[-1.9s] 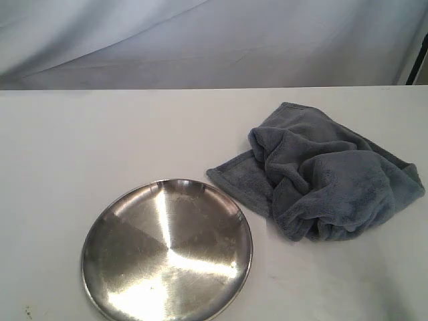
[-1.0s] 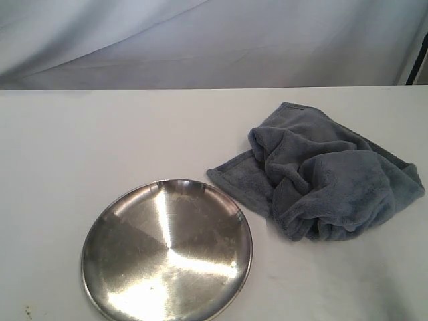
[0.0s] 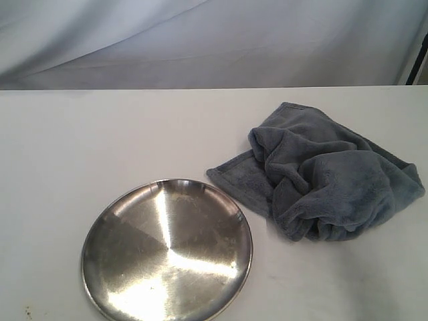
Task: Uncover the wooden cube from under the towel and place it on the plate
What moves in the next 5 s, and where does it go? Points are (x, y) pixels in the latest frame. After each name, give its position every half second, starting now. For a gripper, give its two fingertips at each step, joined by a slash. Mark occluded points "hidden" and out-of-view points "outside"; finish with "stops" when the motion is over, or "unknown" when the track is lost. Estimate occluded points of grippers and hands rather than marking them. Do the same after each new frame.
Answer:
robot's right gripper: outside outside outside (395, 79)/(395, 79) (331, 135)/(331, 135) (367, 148)/(367, 148) (336, 169)/(336, 169) (314, 133)/(314, 133) (362, 151)/(362, 151) (332, 146)/(332, 146) (350, 126)/(350, 126)

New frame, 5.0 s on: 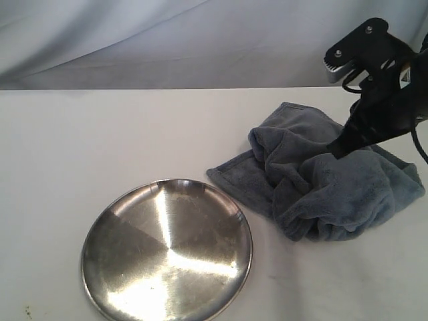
grey towel: (322, 173) (322, 173) (322, 173) (322, 173) (322, 173) (322, 173) (322, 174) (321, 173) (316, 178) (345, 208) (357, 196)
wooden cube: hidden hidden hidden hidden hidden hidden hidden hidden (320, 197) (339, 224) (341, 226)
robot's right gripper: (350, 126)/(350, 126) (352, 181)/(352, 181) (317, 173)/(353, 156) (304, 179)/(359, 154) (304, 187)/(358, 161) (294, 200)/(346, 177) (318, 191)/(333, 184) (326, 187)/(327, 187) (346, 138)/(347, 137) (409, 114)/(410, 113) outside

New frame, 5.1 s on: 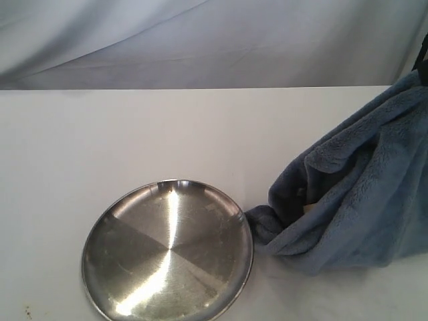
grey towel: (358, 191) (364, 177) (370, 163) (374, 148) (369, 133) (353, 107) (335, 91) (307, 126) (297, 157) (294, 164) (291, 166)
wooden cube: (340, 225) (344, 234) (348, 243) (351, 251) stops
robot's right gripper: outside outside outside outside outside outside outside (322, 9)/(322, 9) (335, 113)/(336, 112) (328, 168)/(329, 168) (311, 132)/(366, 111)

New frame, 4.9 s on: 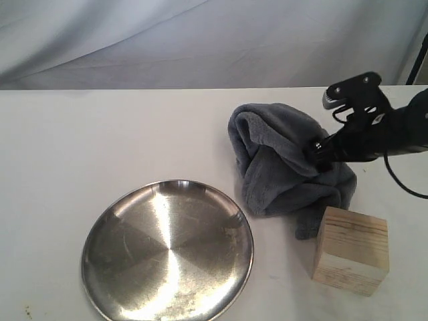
robot's right gripper: (307, 157)/(356, 138) (331, 112)/(395, 86) (345, 189)/(397, 148) (377, 185)/(378, 185) (383, 219)/(383, 218) (360, 207)/(376, 191) (370, 227)/(410, 171) (360, 272)/(379, 212) (355, 263)/(372, 203) (345, 271)/(359, 215) (342, 269)/(354, 225)

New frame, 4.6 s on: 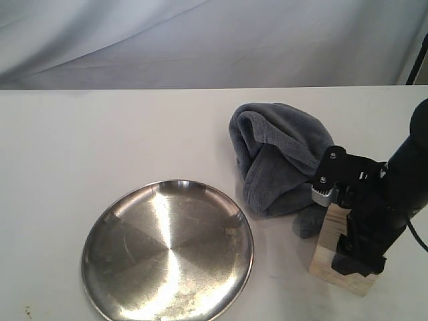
wooden cube: (350, 250) (349, 244) (348, 239) (275, 217) (216, 208) (179, 217) (165, 226) stops
robot's right gripper: (341, 267)/(355, 221) (342, 269)/(355, 225) (339, 257)/(354, 213) (279, 258)/(293, 201) (222, 240)/(241, 187) (174, 232)/(198, 185) (155, 246)/(176, 200) (154, 244)/(178, 200) (157, 244)/(180, 192) (142, 217)/(171, 165) (133, 181)/(168, 113)

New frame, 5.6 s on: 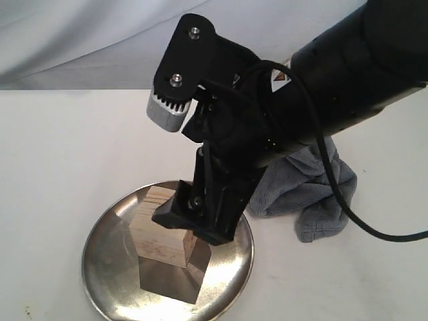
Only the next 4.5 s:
robot's right gripper: (161, 218)/(188, 140) (231, 265)/(250, 180) (335, 171)/(384, 100) (340, 123)/(421, 69) (339, 107)/(393, 73) (316, 57)/(316, 57) (372, 103)/(373, 103) (384, 109)/(384, 109) outside outside

